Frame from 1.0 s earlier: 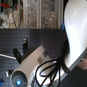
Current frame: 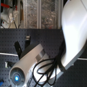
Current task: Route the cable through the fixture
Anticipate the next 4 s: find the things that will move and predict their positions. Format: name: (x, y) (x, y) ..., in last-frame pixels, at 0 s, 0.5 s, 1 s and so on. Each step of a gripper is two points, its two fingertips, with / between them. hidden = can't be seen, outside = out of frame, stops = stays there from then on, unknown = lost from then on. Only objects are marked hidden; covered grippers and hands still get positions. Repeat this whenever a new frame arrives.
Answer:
robot's right gripper: (29, 36)/(30, 35) (29, 37)/(30, 36) (28, 38)/(28, 37) (26, 38)/(27, 38) (24, 36)/(25, 36) (23, 33)/(23, 32) stops

